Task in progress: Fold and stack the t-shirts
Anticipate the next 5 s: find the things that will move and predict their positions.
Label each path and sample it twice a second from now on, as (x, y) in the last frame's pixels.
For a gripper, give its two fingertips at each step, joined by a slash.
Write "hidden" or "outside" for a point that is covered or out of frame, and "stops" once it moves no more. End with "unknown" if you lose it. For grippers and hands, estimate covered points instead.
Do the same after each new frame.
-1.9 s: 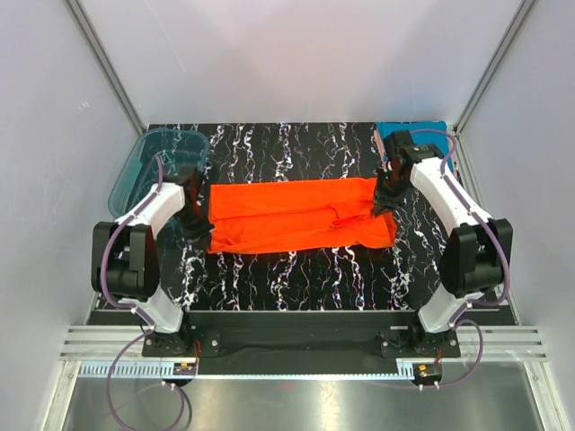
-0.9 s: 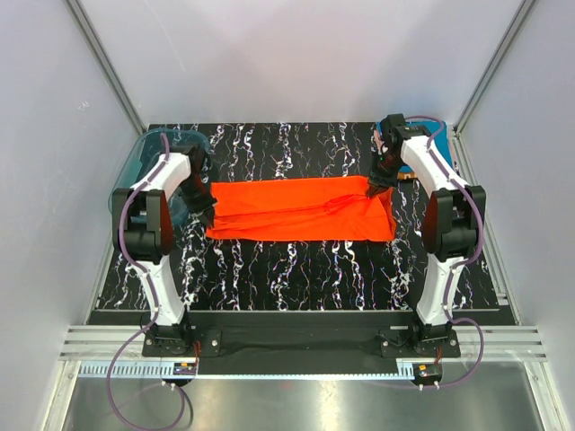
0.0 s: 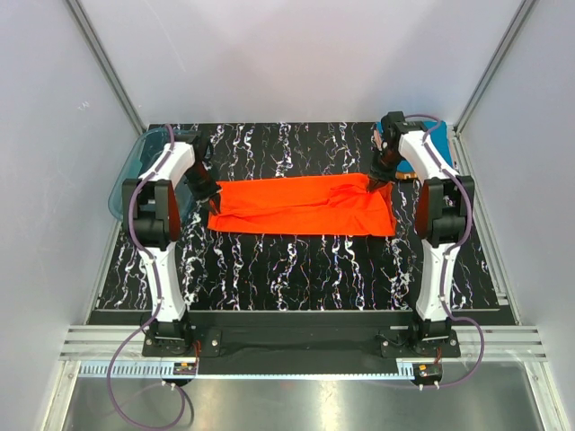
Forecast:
orange t-shirt: (305, 206) (305, 205) (305, 205) (304, 206) (303, 206) (298, 200) (289, 193) (287, 192) (281, 200) (281, 207) (281, 207)
robot's left gripper: (215, 214)/(218, 212) (204, 200)/(218, 194) (239, 212)/(247, 208) (223, 230)/(231, 226) (225, 248)/(234, 244) (236, 216)/(247, 215) (243, 193)/(253, 193) (234, 209)/(244, 210) (236, 231)/(246, 232) (271, 237)/(281, 236) (241, 208)/(252, 206)
robot's right gripper: (369, 191)/(369, 191) (366, 182)/(380, 187) (359, 202)/(371, 208) (361, 214)/(372, 219) (366, 214)/(380, 219) (355, 188)/(368, 194) (353, 169)/(372, 178) (349, 194)/(363, 207) (340, 176)/(353, 188) (340, 161)/(354, 170) (327, 195)/(340, 201)

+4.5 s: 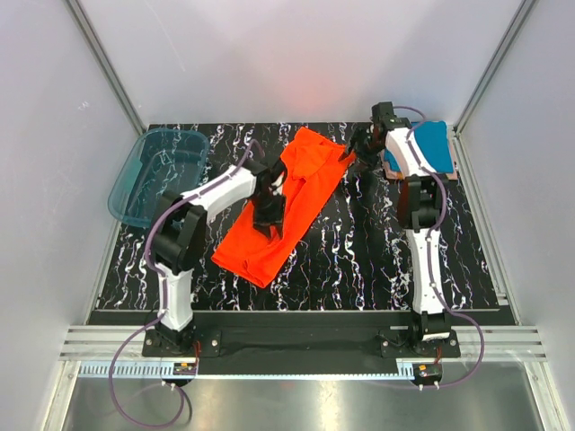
orange t-shirt: (281, 207) (281, 207) (281, 207) (304, 205) (332, 205) stops
robot's left gripper: (271, 236)/(281, 236) (241, 208)/(251, 206) (233, 238)/(243, 237) (234, 226)/(244, 224) (270, 251)/(280, 250) (286, 270)/(297, 268) (297, 275)/(308, 270) (301, 277)/(308, 273) (305, 274)/(305, 274) (299, 276)/(299, 276) (299, 276)/(299, 276)
robot's right gripper: (340, 161)/(354, 170) (327, 195)/(340, 201) (295, 222)/(297, 223) (333, 220)/(335, 220) (347, 224)/(360, 228) (362, 263)/(377, 269) (363, 263)/(378, 269) (362, 266)/(378, 271) (358, 268)/(370, 271) (368, 284)/(368, 284) (355, 269)/(368, 273)

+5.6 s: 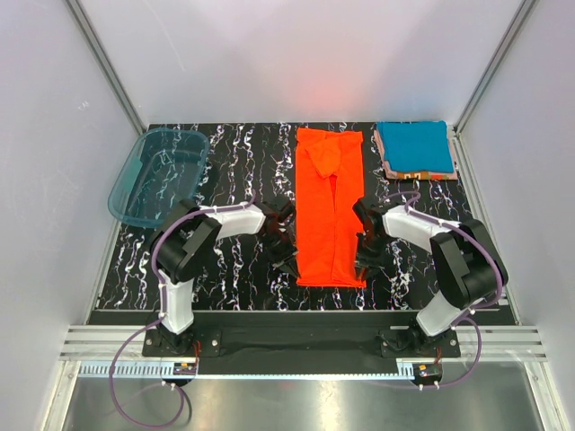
orange t-shirt: (331, 207) (332, 209) (332, 209) (332, 209) (331, 209) (330, 210) (328, 209) (329, 196) (325, 184) (326, 179) (327, 177)
robot's left gripper: (299, 276)/(299, 276) (297, 278)/(297, 278) (290, 278)/(299, 273) (293, 280)/(301, 276) (299, 284)/(299, 284) (295, 283)/(295, 283) (289, 282)/(289, 282) (298, 244)/(298, 244) (290, 207)/(290, 207) (301, 184)/(301, 184) (301, 178)/(301, 178)
robot's right gripper: (358, 278)/(362, 279) (362, 282)/(362, 282) (359, 271)/(374, 275) (359, 282)/(372, 288) (357, 280)/(369, 286) (355, 284)/(363, 289) (356, 284)/(356, 284) (354, 254)/(354, 254) (354, 214)/(354, 214) (358, 198)/(358, 198) (358, 189)/(358, 189)

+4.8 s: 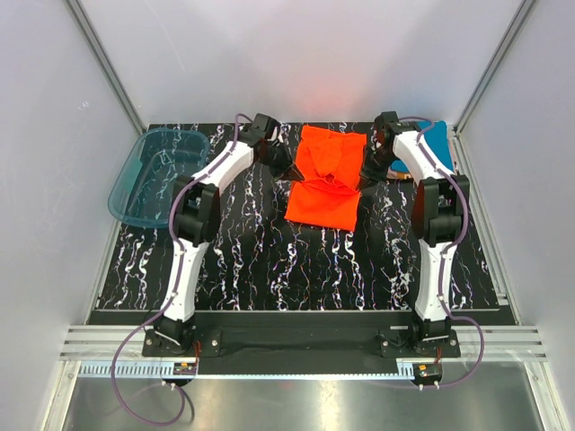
orange t-shirt: (327, 178) (326, 175) (326, 174) (326, 174) (325, 180) (317, 205) (316, 213) (314, 212) (309, 216) stops
robot's left gripper: (302, 179)/(302, 179) (299, 176)/(300, 175) (290, 165)/(296, 160) (294, 185)/(298, 183) (292, 220)/(295, 219) (282, 253)/(285, 252) (295, 232)/(298, 231) (294, 225)/(296, 223) (285, 232)/(290, 230) (265, 218)/(276, 217) (258, 256)/(265, 255)
robot's right gripper: (359, 190)/(359, 190) (355, 188)/(355, 188) (356, 169)/(370, 177) (348, 195)/(361, 201) (332, 221)/(337, 223) (330, 253)/(336, 256) (330, 229)/(334, 231) (346, 221)/(346, 221) (356, 223)/(356, 223) (345, 247)/(357, 252) (338, 260)/(338, 260)

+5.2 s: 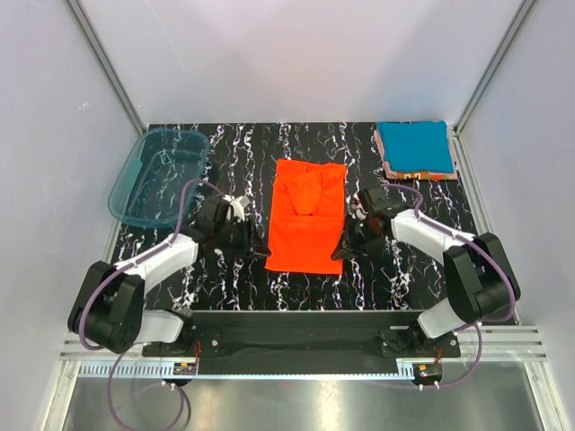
orange t-shirt: (307, 217) (307, 217) (310, 221) (314, 224) (315, 224) (315, 224) (314, 225) (310, 227) (310, 227) (310, 227) (307, 237)
robot's left gripper: (264, 254)/(270, 253) (277, 251)/(281, 248) (266, 263)/(272, 260) (263, 276)/(273, 272) (282, 278)/(289, 273) (284, 279)/(291, 273) (292, 279)/(292, 279) (279, 279)/(279, 279) (278, 279)/(278, 279) (278, 279)/(278, 279) (272, 290)/(272, 290)
robot's right gripper: (333, 257)/(333, 257) (332, 261)/(332, 261) (339, 267)/(344, 269) (344, 270)/(358, 276) (348, 274)/(363, 280) (349, 273)/(364, 279) (351, 273)/(366, 279) (347, 275)/(365, 284) (337, 271)/(350, 279) (345, 277)/(348, 279) (342, 288)/(342, 288)

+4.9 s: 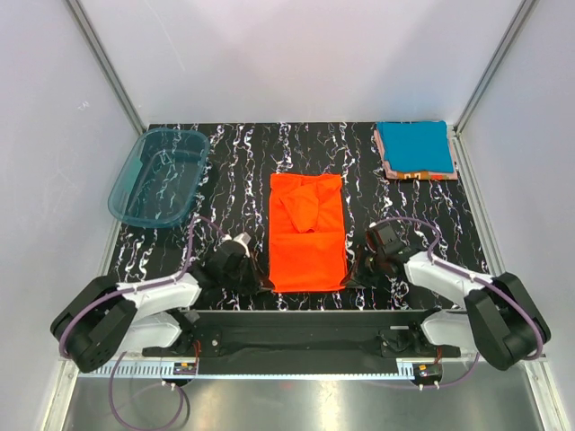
orange t-shirt: (307, 233) (308, 250) (308, 248) (311, 236) (307, 226) (311, 206) (317, 241) (317, 258) (316, 261) (316, 257) (305, 224)
robot's left gripper: (273, 286)/(273, 286) (269, 300)/(269, 300) (266, 289)/(266, 289) (273, 225)/(273, 225) (282, 205)/(282, 205) (272, 200)/(272, 200) (274, 269)/(274, 269) (253, 294)/(269, 294) (266, 252)/(281, 251) (289, 229)/(301, 227) (274, 199)/(289, 195)
robot's right gripper: (343, 284)/(343, 284) (340, 304)/(340, 304) (344, 284)/(344, 284) (343, 229)/(343, 229) (336, 217)/(336, 217) (340, 210)/(340, 210) (347, 292)/(347, 292) (337, 289)/(357, 297) (336, 233)/(356, 237) (331, 219)/(350, 221) (318, 194)/(340, 196)

